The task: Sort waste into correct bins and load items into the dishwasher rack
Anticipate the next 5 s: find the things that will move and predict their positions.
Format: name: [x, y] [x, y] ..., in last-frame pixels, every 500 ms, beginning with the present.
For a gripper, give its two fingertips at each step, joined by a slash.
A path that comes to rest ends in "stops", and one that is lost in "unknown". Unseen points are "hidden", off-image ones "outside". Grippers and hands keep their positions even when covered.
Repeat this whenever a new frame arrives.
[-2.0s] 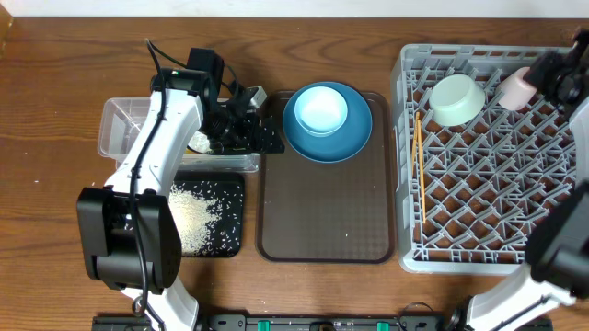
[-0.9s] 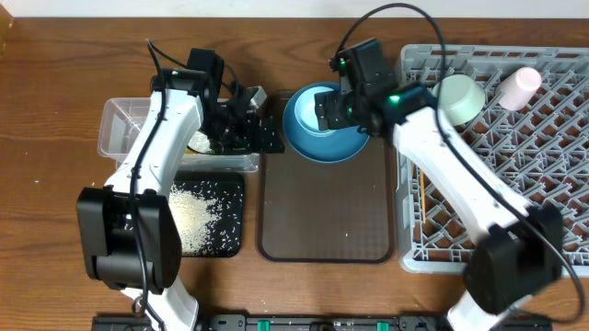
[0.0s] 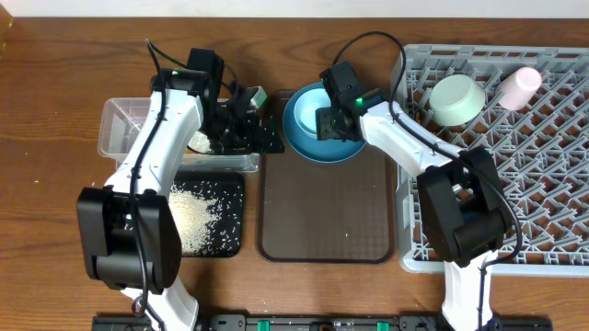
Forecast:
small light blue bowl: [320, 112] [309, 124] [363, 86] hidden hidden hidden hidden hidden hidden [582, 158] [582, 158]
robot's right gripper: [321, 127]/[344, 127] [334, 126]/[334, 126] [404, 87]/[404, 87] outside outside outside outside outside [573, 122]/outside [501, 107]/[531, 98] [363, 112]/[388, 110]

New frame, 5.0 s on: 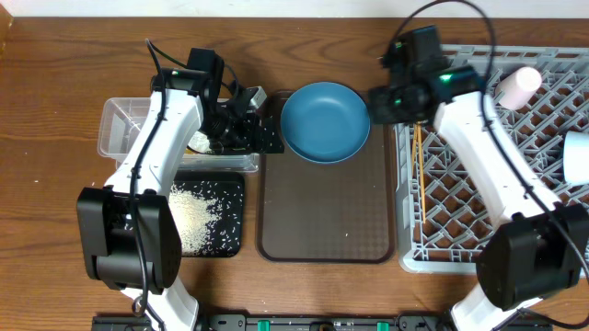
dark blue plate: [325, 122] [325, 122] [325, 122] [325, 122] [325, 123] [335, 130] [337, 136] [325, 139] [347, 128] [403, 125] [459, 122]
robot's left gripper: [253, 150]/[283, 149] [232, 151]/[263, 142] [204, 153]/[233, 134] [200, 153]/[228, 133] stops
robot's right gripper: [363, 112]/[388, 110] [317, 133]/[344, 127] [304, 134]/[336, 126] [288, 146]/[311, 136] [294, 156]/[306, 151] [302, 160]/[304, 159] [305, 166]/[309, 163] [297, 156]/[297, 156] [329, 117]/[329, 117] [410, 118]/[410, 118] [491, 106]/[491, 106]

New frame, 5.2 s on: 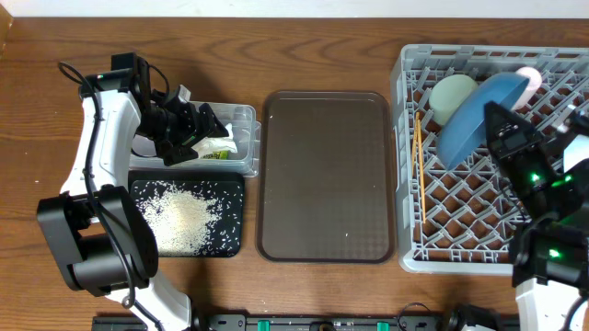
dark blue plate: [481, 120] [484, 138] [481, 135] [477, 128] [457, 131] [430, 124] [391, 124] [364, 127] [350, 132] [337, 139] [337, 133]
robot's right gripper: [488, 106]/[488, 106] [486, 123]/[486, 123] [497, 118]/[497, 118] [500, 123]/[500, 123] [488, 129]/[488, 129] [485, 128]/[481, 132] [497, 130]/[492, 135] [468, 136]/[470, 140] [391, 128]/[409, 129] [315, 137]/[352, 125] [294, 170]/[323, 154]

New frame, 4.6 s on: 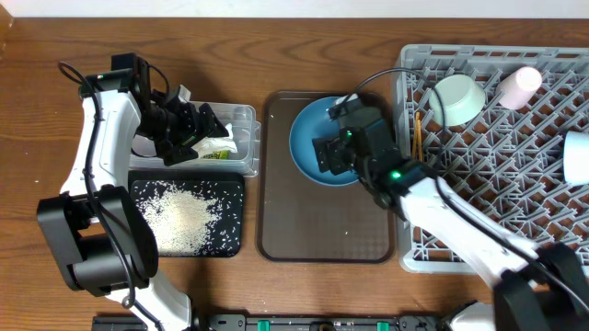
dark blue plate: [334, 141] [338, 131] [348, 141] [387, 122] [468, 138] [500, 151] [499, 147] [498, 147] [491, 146] [495, 145] [508, 138]
robot's right gripper: [313, 142]/[348, 130] [293, 176]/[320, 160] [312, 173]/[312, 173] [319, 138]/[319, 138] [458, 135]/[458, 135] [494, 131]/[494, 131] [500, 138]/[500, 138] [497, 142]/[497, 142] [490, 142]/[490, 142] [501, 142]/[501, 142] [512, 140]/[512, 140]

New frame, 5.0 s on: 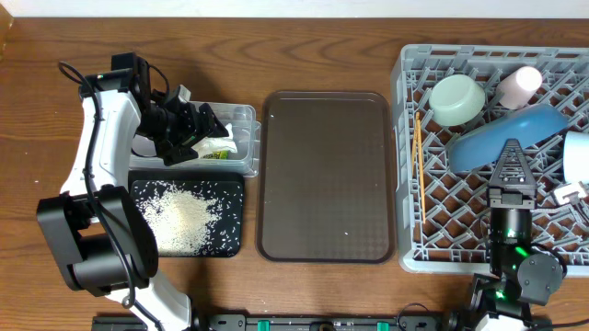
dark blue plate: [508, 138] [512, 127] [497, 127] [488, 136] [489, 145] [490, 153] [491, 162] [490, 168] stops
robot's right gripper: [512, 140]/[512, 140] [511, 130]/[511, 130] [498, 128]/[498, 128] [488, 138]/[488, 138] [482, 144]/[479, 145] [467, 145]/[454, 154] [453, 150]/[434, 167] [433, 161]/[414, 184] [427, 163]/[407, 188] [449, 164]/[423, 185] [460, 168]/[431, 189]

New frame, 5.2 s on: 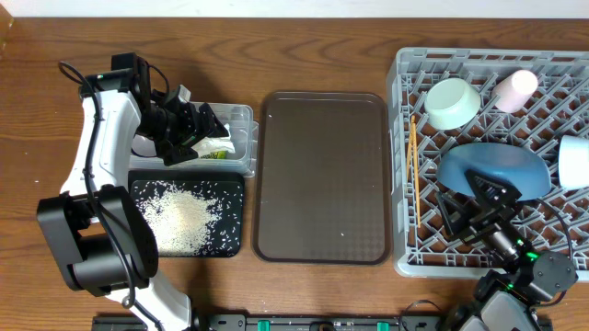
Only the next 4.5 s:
dark blue plate: [493, 172] [493, 173] [492, 172] [492, 183] stops
robot's right gripper: [467, 172]/[438, 193] [461, 177]/[434, 200] [460, 180]/[429, 207] [457, 190]/[429, 210] [462, 189]/[437, 203] [478, 150]/[451, 158] [490, 98]/[475, 103] [499, 101]/[486, 104] [451, 137]/[441, 134] [450, 138]/[441, 135]

